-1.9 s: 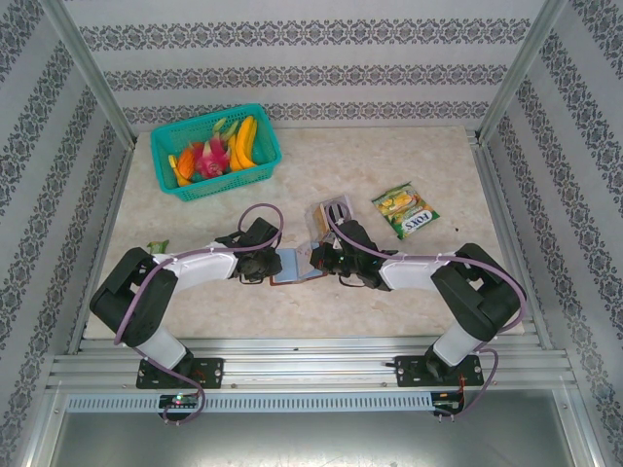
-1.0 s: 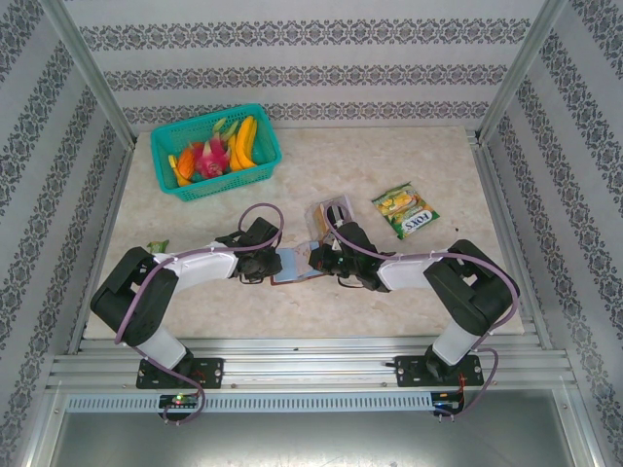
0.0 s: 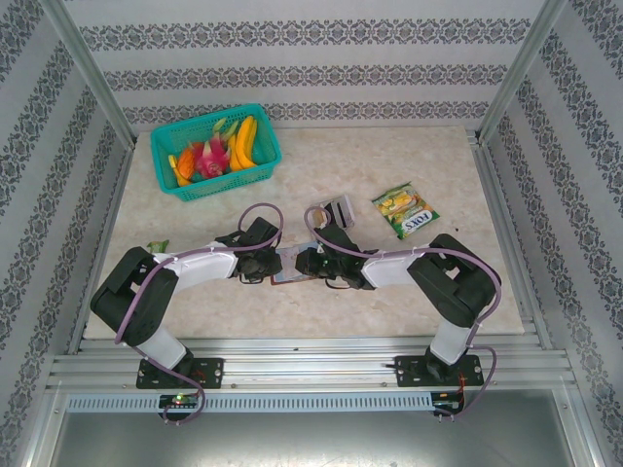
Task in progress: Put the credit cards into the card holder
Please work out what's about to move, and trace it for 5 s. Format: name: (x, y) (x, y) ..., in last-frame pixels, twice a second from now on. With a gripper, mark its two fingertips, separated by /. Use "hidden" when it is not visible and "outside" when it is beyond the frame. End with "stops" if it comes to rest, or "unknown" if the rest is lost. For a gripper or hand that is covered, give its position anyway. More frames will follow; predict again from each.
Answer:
brown card holder with clear sleeves: (298, 264) (299, 264) (299, 264) (300, 264) (302, 263) (304, 261) (305, 261) (305, 261) (308, 260) stops
robot's left gripper: (270, 269)/(276, 267) (271, 269)/(276, 268) (271, 269)/(276, 268) (271, 269)/(276, 267) (271, 269)/(276, 267) (272, 248)/(283, 245) (284, 225)/(296, 221) (300, 215)/(312, 209) stops
robot's right gripper: (297, 264)/(300, 265) (299, 265)/(306, 266) (296, 265)/(299, 265) (297, 265)/(302, 266) (320, 263)/(325, 263) (324, 233)/(332, 234) (328, 214)/(333, 214) (324, 219)/(329, 219) stops

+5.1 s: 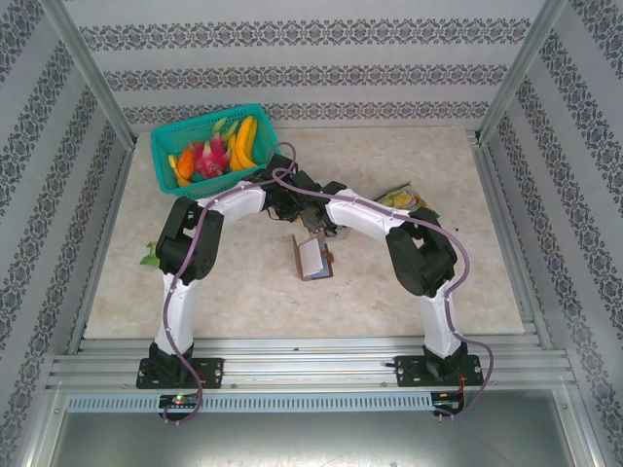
orange credit card: hidden hidden hidden hidden hidden hidden hidden (336, 207) (346, 233) (337, 251) (332, 261)
robot's left gripper: (305, 214)/(313, 209) (305, 214)/(314, 209) (306, 214)/(314, 209) (306, 214)/(314, 209) (306, 214)/(314, 209) (306, 214)/(314, 209) (305, 215)/(314, 209) (301, 200)/(314, 192) (287, 220)/(308, 214) (290, 256)/(309, 255) (291, 256)/(298, 256)
robot's right gripper: (321, 221)/(329, 218) (325, 219)/(329, 217) (326, 219)/(331, 216) (328, 217)/(332, 215) (329, 216)/(329, 215) (329, 214)/(329, 214) (329, 214)/(329, 214) (343, 210)/(343, 210) (350, 233)/(350, 233) (344, 252)/(344, 252) (336, 264)/(336, 264)

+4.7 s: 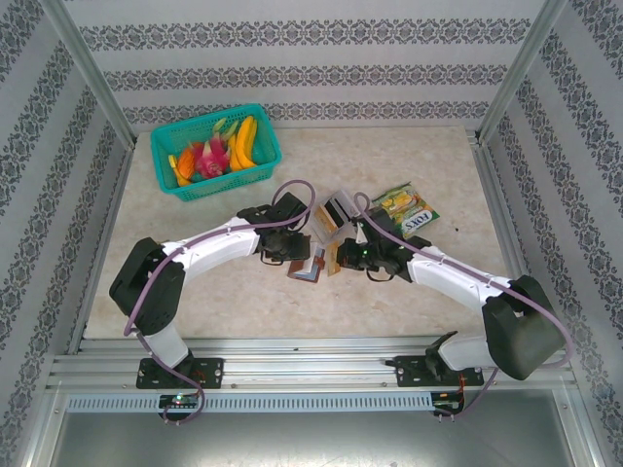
orange credit card: (334, 258) (330, 264) (328, 268) (326, 268) (328, 268) (337, 267) (337, 263) (333, 255) (326, 255) (309, 260) (311, 260)
robot's left gripper: (290, 255)/(304, 254) (292, 256)/(295, 256) (288, 251)/(308, 251) (294, 255)/(304, 255) (296, 253)/(298, 253) (291, 258)/(292, 258) (289, 263)/(291, 263) (290, 264)/(291, 263) (290, 264)/(291, 264) (286, 266)/(287, 266) (285, 268)/(286, 267)
robot's right gripper: (339, 257)/(339, 257) (334, 266)/(334, 266) (333, 268)/(333, 268) (331, 268)/(331, 268) (329, 269)/(329, 269) (341, 266)/(341, 266) (340, 261)/(340, 261) (338, 253)/(338, 253) (332, 257)/(332, 257) (311, 260)/(311, 260) (317, 259)/(317, 259)

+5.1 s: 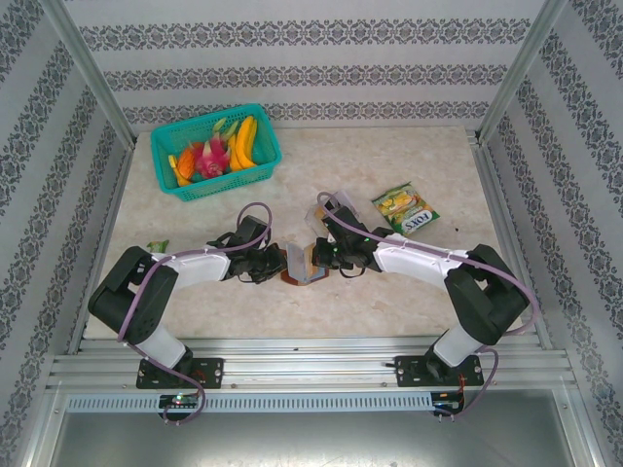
brown card holder with clear sleeves: (305, 265) (304, 265) (308, 264) (305, 264) (303, 265) (303, 265) (303, 265) (300, 265) (293, 267) stops
pale pink credit card: (296, 263) (295, 262) hidden hidden hidden hidden hidden (292, 264) (280, 268) stops
orange credit card: (311, 260) (307, 261) (304, 259) (304, 256) (317, 246) (320, 249) (315, 255) (302, 262) (293, 265) stops
robot's left gripper: (284, 268)/(286, 267) (266, 266)/(279, 259) (277, 244)/(291, 237) (281, 258)/(291, 253) (281, 258)/(282, 258) (281, 258)/(282, 258) (281, 259)/(282, 258) (280, 260)/(281, 259) (265, 252)/(280, 246) (284, 251)/(289, 248) (278, 267)/(288, 257)
robot's right gripper: (316, 259)/(316, 259) (311, 260)/(311, 260) (306, 260)/(306, 260) (305, 258)/(305, 258) (322, 247)/(322, 247) (324, 249)/(324, 249) (319, 255)/(319, 255) (303, 261)/(303, 261) (297, 263)/(297, 263) (295, 264)/(295, 264) (303, 263)/(303, 263)

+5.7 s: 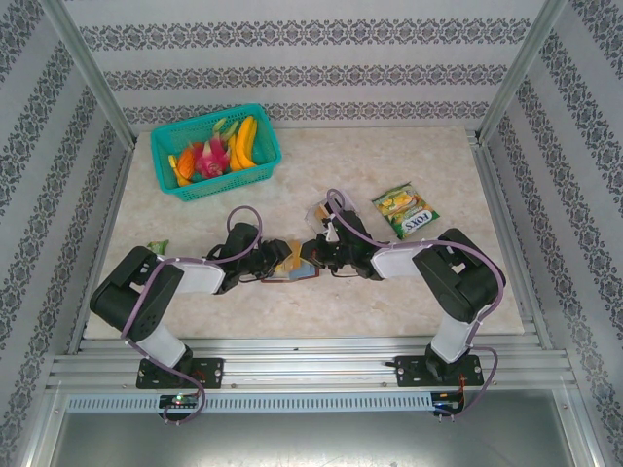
orange credit card: (291, 256) (290, 256) (289, 255) (288, 255) (287, 253) (284, 252) (280, 253) (279, 258) stops
robot's left gripper: (284, 260)/(291, 252) (284, 258)/(288, 252) (283, 257)/(286, 253) (283, 257)/(286, 252) (283, 254)/(284, 252) (283, 251)/(283, 250) (275, 250)/(275, 250) (275, 256)/(275, 256) (278, 259)/(278, 258) stops
robot's right gripper: (299, 255)/(299, 255) (300, 256)/(300, 256) (299, 254)/(299, 254) (298, 255)/(298, 255) (298, 253)/(298, 253) (299, 255)/(303, 258) (305, 260)/(309, 262) stops

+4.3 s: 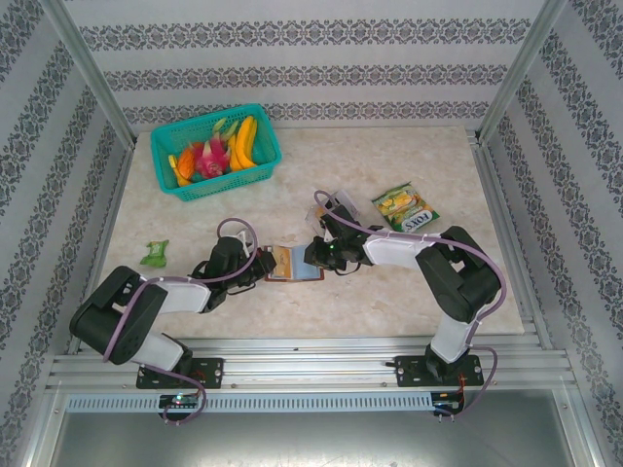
orange credit card: (278, 262) (282, 262) (283, 260) (284, 259) (286, 259) (286, 260) (290, 256) (291, 257) (296, 259) (299, 262) (303, 263)
robot's left gripper: (276, 259)/(276, 259) (279, 260)/(279, 260) (282, 259)/(282, 258) (282, 257)/(283, 256) (287, 256)/(287, 256) (284, 257)/(284, 257) (288, 255)/(288, 255) (289, 256)/(289, 256) (293, 259)/(294, 259) (294, 261)/(297, 260) (297, 262)/(300, 261)
robot's right gripper: (307, 261)/(312, 262) (308, 261)/(312, 262) (309, 261)/(314, 262) (319, 262)/(324, 264) (319, 263)/(324, 264) (319, 262)/(324, 264) (319, 262)/(324, 263) (320, 261)/(324, 263) (321, 261)/(325, 262) (326, 260)/(333, 262) (328, 262)/(331, 263)

